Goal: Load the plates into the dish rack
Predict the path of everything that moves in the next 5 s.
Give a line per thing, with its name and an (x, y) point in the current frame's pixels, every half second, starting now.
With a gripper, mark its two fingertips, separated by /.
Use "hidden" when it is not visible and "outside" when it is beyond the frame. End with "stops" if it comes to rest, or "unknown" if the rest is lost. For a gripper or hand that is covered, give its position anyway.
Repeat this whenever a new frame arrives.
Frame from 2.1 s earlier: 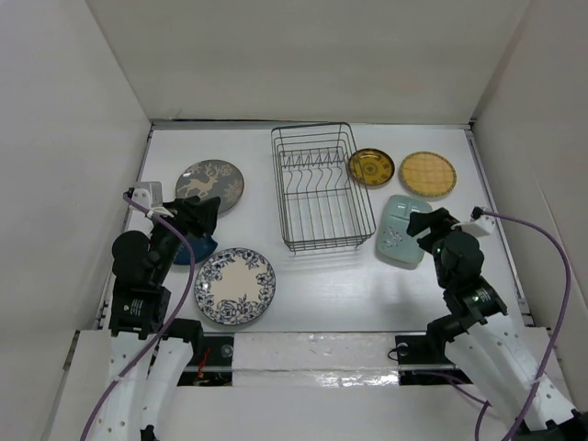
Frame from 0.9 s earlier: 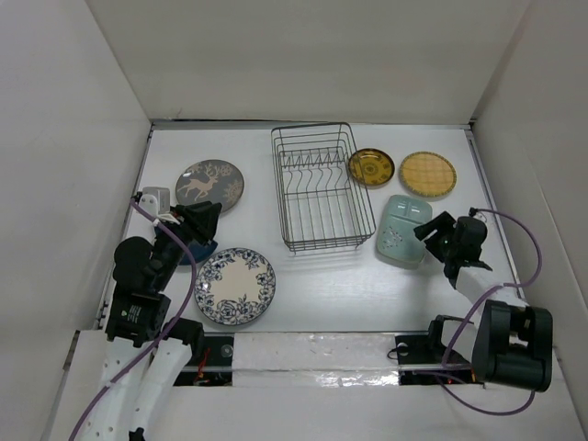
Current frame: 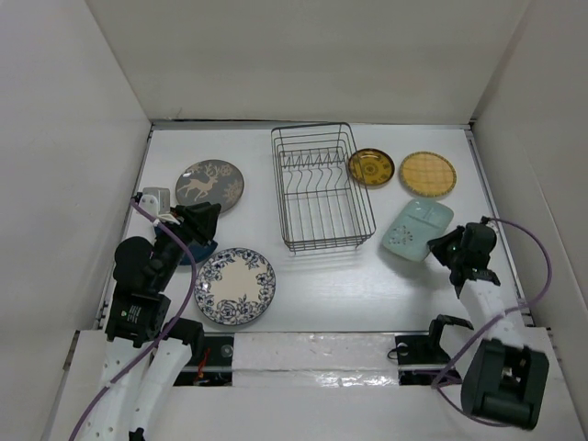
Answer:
pale green rectangular plate: (417, 229) (401, 155) (362, 135) (358, 145) (348, 149) (348, 146) (351, 143) (352, 143) (347, 157) (345, 164) (345, 166)
robot's right gripper: (427, 240)/(427, 240) (425, 171)/(425, 171) (379, 131)/(379, 131) (371, 135)/(371, 135) (361, 142)/(361, 142) (355, 135)/(355, 135) (355, 136)/(355, 136) (363, 131)/(363, 131) (355, 149)/(355, 149) (345, 162)/(356, 157) (409, 147)/(409, 147)

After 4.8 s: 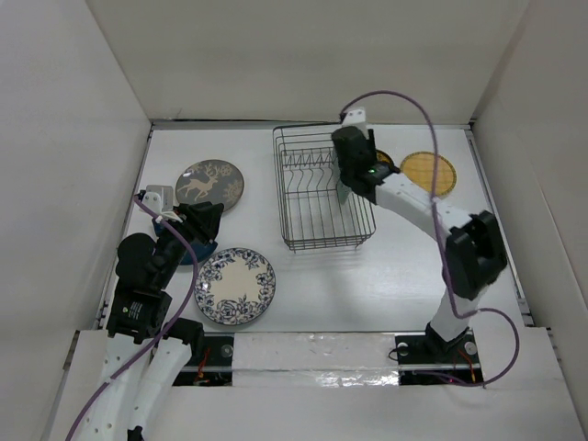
yellow woven-pattern plate: (427, 175) (427, 175) (427, 175) (419, 139) (396, 99) hidden hidden hidden hidden (335, 161) (335, 161)
robot's right gripper: (353, 154)/(368, 153) (454, 183)/(460, 192) (442, 185)/(445, 195) (449, 185)/(449, 185) (418, 108)/(418, 108) (349, 116)/(349, 116) (347, 129)/(347, 129) (334, 156)/(334, 156) (342, 145)/(358, 145) (394, 162)/(404, 169) (384, 174)/(384, 175)

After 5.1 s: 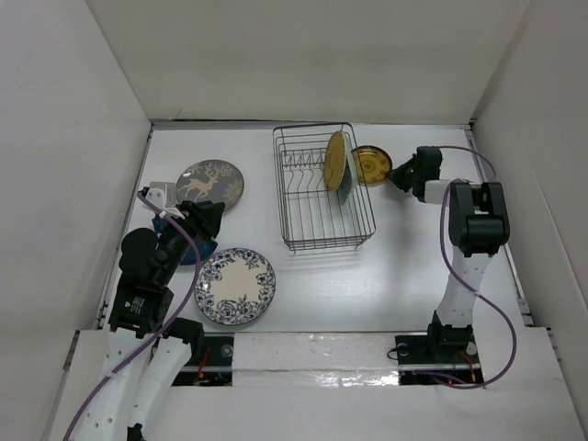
small dark-rimmed yellow plate: (369, 164) (391, 112) (322, 106) (329, 136) (327, 142) (325, 150) (324, 163) hidden hidden hidden (323, 165)
robot's right gripper: (388, 174)/(388, 174) (411, 118)/(411, 118) (343, 101)/(343, 101) (341, 131)/(341, 131) (333, 143)/(333, 143) (335, 140)/(335, 140) (332, 156)/(332, 156) (323, 164)/(342, 162) (270, 277)/(280, 273) (262, 290)/(276, 292) (262, 289)/(262, 289)

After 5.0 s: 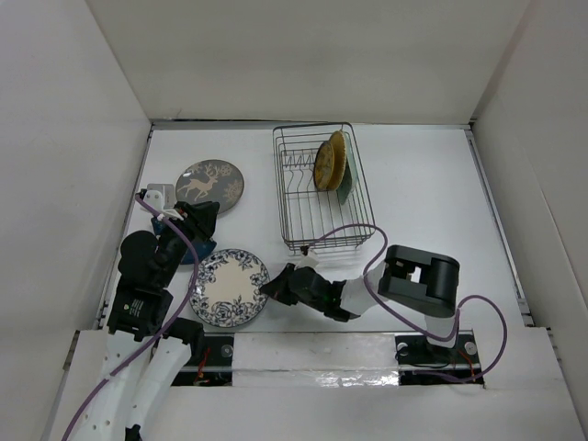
blue and white floral plate: (230, 288) (249, 303) (289, 210) (329, 135) hidden hidden hidden (318, 159) stops
robot's left gripper: (213, 201)/(218, 202) (212, 201)/(217, 202) (208, 201)/(215, 202) (208, 201)/(215, 202) (208, 201)/(215, 202) (208, 201)/(215, 202) (208, 201)/(216, 202) (196, 200)/(198, 200) (188, 199)/(192, 199) stops
robot's right gripper: (262, 289)/(262, 289) (281, 299)/(281, 299) (320, 214)/(320, 214) (350, 133)/(350, 133) (336, 134)/(336, 134) (328, 150)/(328, 150) (318, 153)/(331, 154) (244, 177)/(244, 177) (201, 241)/(214, 234) (200, 240)/(213, 235) (206, 235)/(206, 235)

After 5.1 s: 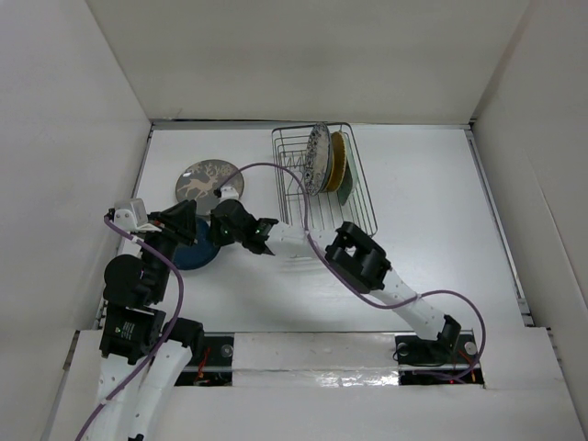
dark blue plate: (192, 243) (218, 216) hidden (311, 144) (306, 154) (303, 159) (302, 165) hidden (301, 166) stops
robot's left gripper: (189, 199)/(193, 199) (188, 199)/(193, 199) (188, 200)/(194, 200) (190, 201)/(196, 201) (190, 201)/(196, 201) (189, 201)/(196, 200) (190, 200)/(198, 199) (205, 196)/(211, 195) (218, 198)/(222, 195) (189, 221)/(197, 205) (198, 214)/(202, 203)
robot's right gripper: (209, 237)/(209, 237) (238, 205)/(238, 205) (326, 135)/(326, 135) (320, 134)/(320, 134) (310, 146)/(310, 146) (306, 152)/(307, 151) (295, 163)/(301, 162) (288, 155)/(298, 154) (297, 185)/(297, 185) (302, 189)/(309, 187) (302, 195)/(310, 192)

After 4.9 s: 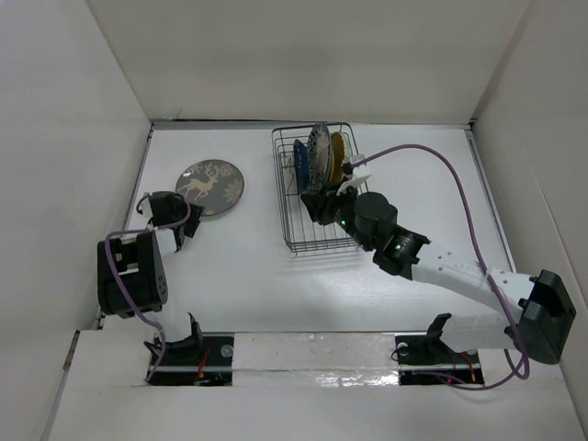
gray reindeer plate: (210, 187) (214, 181) (209, 185) (220, 182) (235, 180) (246, 182) (280, 150) (291, 140) hidden (284, 152) (287, 152)
robot's left gripper: (197, 218)/(201, 207) (206, 204)/(206, 202) (197, 206)/(198, 205) (194, 206)/(195, 204) (212, 201)/(212, 200) (216, 203)/(218, 201) (209, 190)/(222, 187) (229, 204)/(241, 203) stops
robot's right gripper: (301, 194)/(309, 192) (308, 191)/(315, 189) (296, 194)/(313, 189) (263, 174)/(286, 167) (256, 177)/(275, 172) (265, 176)/(266, 176) (294, 150)/(296, 150) (305, 133)/(308, 133) (292, 142)/(294, 141) (289, 141)/(291, 140) (292, 145)/(294, 145)

